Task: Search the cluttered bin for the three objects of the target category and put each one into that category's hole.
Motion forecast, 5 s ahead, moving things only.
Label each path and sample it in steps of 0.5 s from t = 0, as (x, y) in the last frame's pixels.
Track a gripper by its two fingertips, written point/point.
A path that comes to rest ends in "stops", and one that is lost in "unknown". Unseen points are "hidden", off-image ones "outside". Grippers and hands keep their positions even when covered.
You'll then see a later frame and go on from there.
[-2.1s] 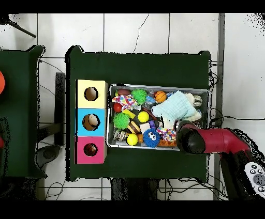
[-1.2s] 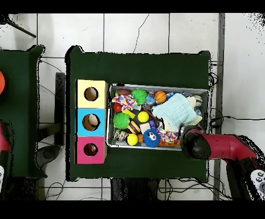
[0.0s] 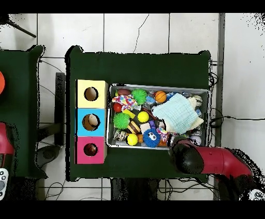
blue spiky ball with face: (152, 138) (152, 137) (152, 137) (152, 137) (151, 137) (152, 136) (152, 135) (154, 132) (156, 129) (155, 128) (153, 127)
yellow tennis ball: (132, 139) (132, 139) (132, 139) (132, 139) (132, 139) (131, 138) (132, 139) (137, 139) (145, 139) (145, 139) (142, 139)
gripper: (173, 135)/(182, 136) (157, 141)/(165, 141) (145, 146)/(153, 146) (145, 145)/(153, 145) (146, 142)/(154, 142) (149, 140)/(156, 140) (151, 137)/(159, 137) (154, 133)/(162, 133) (155, 132)/(162, 131) (153, 130)/(160, 129) (149, 129)/(157, 128)

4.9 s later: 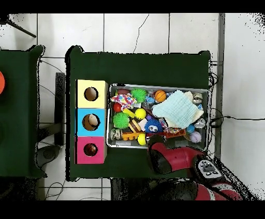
light blue cloth: (176, 109) (176, 110) (176, 111) (177, 111) (177, 112) (176, 115) (176, 115) (175, 116) (176, 118) stops
blue spiky ball with face: (153, 127) (152, 126) (149, 123) (148, 119) (150, 117) stops
gripper: (150, 128)/(158, 128) (149, 129)/(156, 129) (145, 126)/(153, 124) (151, 120)/(159, 120) (166, 120)/(174, 120) (167, 127)/(175, 128) (166, 125)/(174, 127) (163, 126)/(171, 127) (170, 134)/(178, 135) (173, 133)/(181, 136) (166, 130)/(174, 132)

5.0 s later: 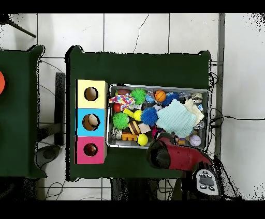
gripper: (166, 130)/(174, 132) (161, 128)/(169, 130) (159, 125)/(166, 127) (158, 123)/(165, 125) (155, 123)/(163, 125) (145, 127)/(153, 128) (142, 136)/(150, 137) (146, 147)/(154, 149) (146, 146)/(154, 148) (144, 146)/(151, 148) (141, 146)/(149, 147)

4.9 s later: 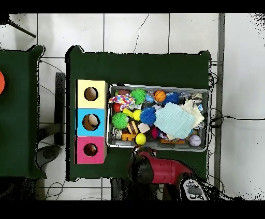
blue spiky ball with face: (148, 116) (148, 116) (148, 116) (148, 116) (148, 115) (149, 115) (148, 116) (148, 116) (148, 116) (149, 116) (157, 118)
yellow smiley ball: (138, 115) (138, 115) (138, 115) (138, 115) (138, 115) (138, 115) (138, 115) (138, 115) (138, 115) (140, 115) (151, 117)
yellow block: (129, 113) (129, 113) (129, 113) (129, 113) (129, 113) (129, 113) (129, 113) (130, 112) (130, 112) (130, 112) (141, 112)
gripper: (142, 146)/(150, 147) (135, 146)/(143, 146) (137, 145)/(145, 145) (143, 128)/(151, 129) (146, 118)/(154, 119) (141, 115)/(149, 117) (128, 109)/(136, 110) (118, 108)/(126, 109) (117, 106)/(125, 106) (126, 110)/(134, 111) (139, 109)/(147, 110)

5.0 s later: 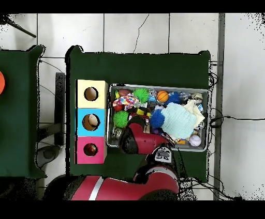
light blue cloth: (178, 121) (180, 121) (181, 121) (181, 121) (188, 119) (193, 118) (192, 118) (191, 118) (191, 117) stops
blue spiky ball with face: (157, 118) (159, 119) (160, 118) (161, 117) (170, 115) (176, 115) (179, 118) (179, 119) (178, 120) stops
yellow smiley ball: (151, 117) hidden hidden hidden hidden hidden (159, 121) (158, 122) (157, 122) stops
small orange basketball: (162, 96) (165, 96) (167, 96) (168, 96) (168, 93) (167, 94) stops
yellow block: (141, 112) (143, 112) (145, 112) (146, 112) hidden (154, 116) (153, 116) stops
gripper: (139, 109)/(146, 110) (142, 108)/(150, 110) (145, 107)/(152, 109) (146, 107)/(153, 108) (160, 106)/(160, 106) (168, 111)/(168, 111) (173, 115)/(173, 115) (175, 119)/(175, 119) (168, 119)/(175, 121) (164, 120)/(172, 122) (165, 124)/(173, 125)

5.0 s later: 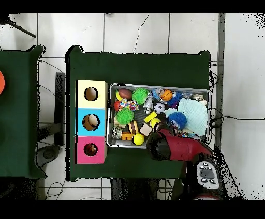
blue spiky ball with face: (177, 120) (164, 117) stops
gripper: (165, 124)/(173, 126) (167, 132)/(175, 135) (158, 136)/(165, 138) (149, 138)/(156, 140) (155, 141)/(163, 145) (138, 134)/(147, 137) (119, 129)/(128, 131) (122, 130)/(130, 132) (124, 126)/(132, 127) (120, 123)/(127, 125) (120, 125)/(127, 127)

